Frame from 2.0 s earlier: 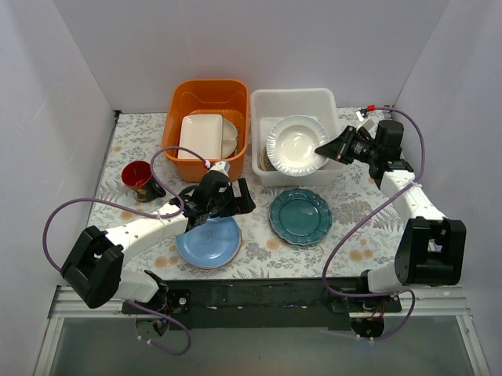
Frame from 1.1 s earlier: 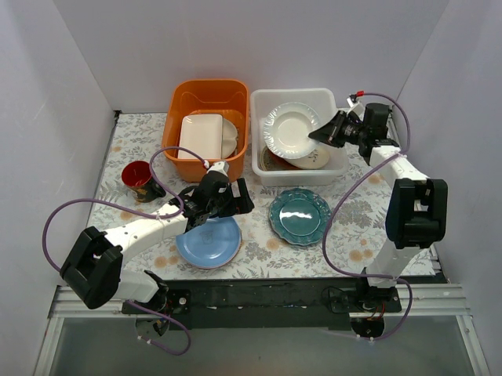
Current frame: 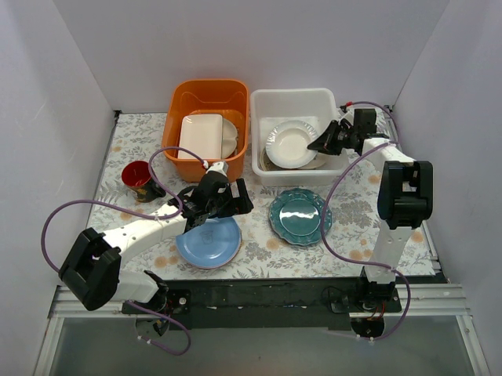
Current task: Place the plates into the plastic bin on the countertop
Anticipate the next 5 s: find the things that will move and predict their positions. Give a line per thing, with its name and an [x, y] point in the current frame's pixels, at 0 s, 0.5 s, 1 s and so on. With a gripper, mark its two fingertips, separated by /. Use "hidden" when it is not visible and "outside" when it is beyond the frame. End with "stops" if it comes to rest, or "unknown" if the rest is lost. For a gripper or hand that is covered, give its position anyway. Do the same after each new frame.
white plate: [293, 144] [293, 143] [299, 132] [302, 130] stops
robot's right gripper: [309, 148]/[309, 148] [304, 149]/[312, 154] [307, 129]/[320, 135] [306, 136]/[318, 142] [303, 144]/[315, 148] [304, 164]/[317, 166] [315, 194]/[327, 198] [324, 216]/[333, 220] [324, 223]/[332, 228] [320, 224]/[324, 229] [320, 227]/[321, 229]

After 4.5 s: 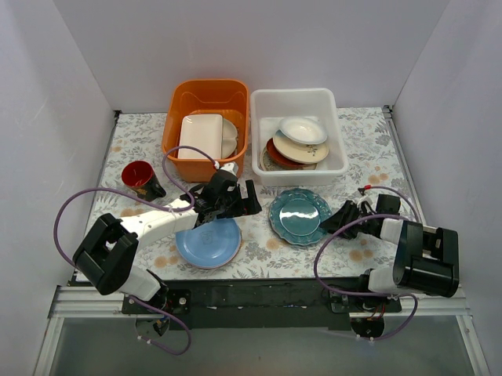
teal scalloped plate: [300, 216] [300, 217] [300, 217] [300, 219] [300, 221] [301, 220] [302, 213] [301, 204] [301, 188] [301, 171] [300, 158]
robot's right gripper: [320, 224]/[325, 228] [320, 227]/[321, 229] [320, 228]/[321, 229] [321, 228]/[321, 228] [322, 229]/[322, 229] [324, 227]/[324, 228] [327, 215]/[327, 216] [325, 211]/[325, 211] [327, 196]/[327, 197] [328, 176]/[328, 176] [327, 164]/[327, 164]

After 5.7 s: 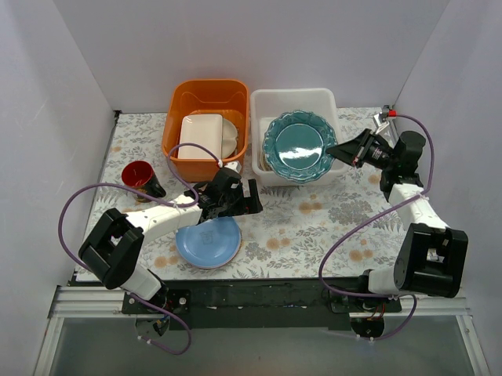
teal scalloped plate: [300, 146] [300, 146] [300, 136] [301, 128] [303, 120] [297, 133] [294, 137] [291, 140] stops
robot's right gripper: [327, 149]/[327, 149] [327, 147]/[327, 147] [326, 136]/[327, 137] [326, 128]/[327, 129] [326, 122]/[326, 122] [320, 132]/[320, 132] [317, 137]/[317, 137] [314, 138]/[316, 141] [314, 132]/[323, 140] [319, 121]/[331, 129] [309, 131]/[322, 137]

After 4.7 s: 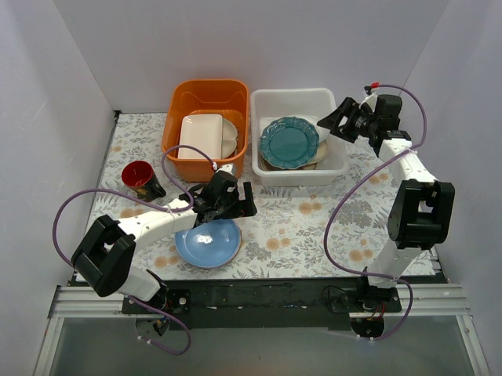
light blue plate: [208, 240] [208, 240] [208, 240] [208, 240] [208, 240] [210, 240] [213, 240] [227, 235] [234, 231] [236, 231] [241, 230]
pink plate: [209, 241] [209, 241] [209, 241] [209, 241] [209, 241] [211, 242] [214, 242] [228, 237] [235, 234] [237, 233] [241, 233]
robot's left gripper: [230, 213]/[256, 210] [228, 212]/[254, 209] [224, 206]/[250, 202] [208, 200]/[235, 193] [189, 217]/[215, 207] [185, 225]/[211, 214] [186, 226]/[212, 214] [188, 223]/[214, 213] [202, 226]/[220, 218] [211, 229]/[224, 223] [217, 230]/[219, 229]
robot's right gripper: [319, 123]/[330, 131] [296, 140]/[309, 145] [273, 171]/[288, 171] [249, 209]/[263, 204] [239, 233]/[251, 227] [235, 236]/[243, 233] [241, 228]/[241, 228] [256, 224]/[257, 224] [262, 222]/[263, 222] [263, 222]/[263, 222] [267, 222]/[267, 222]

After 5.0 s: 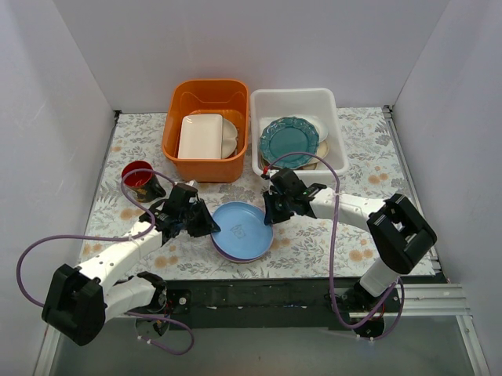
light blue plate: [242, 230] [243, 227] [243, 219] [246, 212] [252, 208] [252, 208] [251, 212] [251, 212] [257, 199] [263, 173] [272, 151]
robot's left gripper: [217, 230]/[219, 229] [218, 226]/[220, 225] [217, 220]/[219, 219] [223, 209]/[225, 208] [227, 208]/[229, 207] [227, 208]/[229, 207] [219, 211]/[238, 203] stops
robot's right gripper: [267, 222]/[268, 222] [262, 224]/[280, 216] [261, 216]/[279, 208] [265, 212]/[278, 207] [269, 207]/[270, 207] [268, 208]/[269, 208] [268, 209]/[269, 208] [268, 208]/[269, 208] [274, 199]/[276, 199] [279, 172]/[281, 172] [286, 155]/[287, 155]

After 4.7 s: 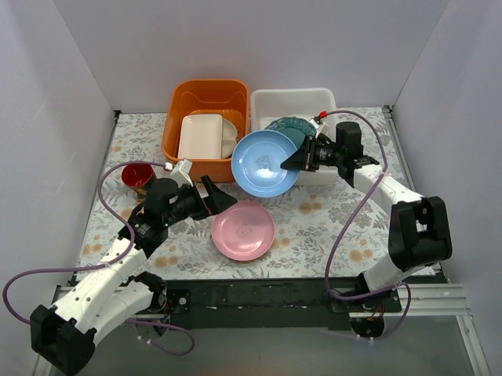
white plate: [303, 130] hidden hidden hidden [303, 130] [302, 127] [302, 122] stops
light blue plate: [266, 164] [277, 142] [284, 128] [287, 132] [289, 136] [292, 138] [295, 138] [296, 140] stops
robot's left gripper: [217, 205]/[236, 199] [217, 209]/[236, 203] [217, 212]/[236, 205] [217, 212]/[236, 206] [218, 212]/[237, 206] [219, 213]/[238, 206] [218, 214]/[237, 208] [211, 220]/[232, 211] [201, 224]/[223, 212] [204, 230]/[222, 221] [208, 232]/[219, 227]
robot's right gripper: [282, 165]/[283, 165] [292, 146]/[293, 147] [299, 131]/[300, 131] [304, 132]/[305, 133] [304, 141]/[305, 142] [304, 141]/[309, 144] [307, 130]/[318, 136] [312, 126]/[326, 132] [313, 133]/[327, 138] [313, 139]/[327, 143] [312, 148]/[326, 152]

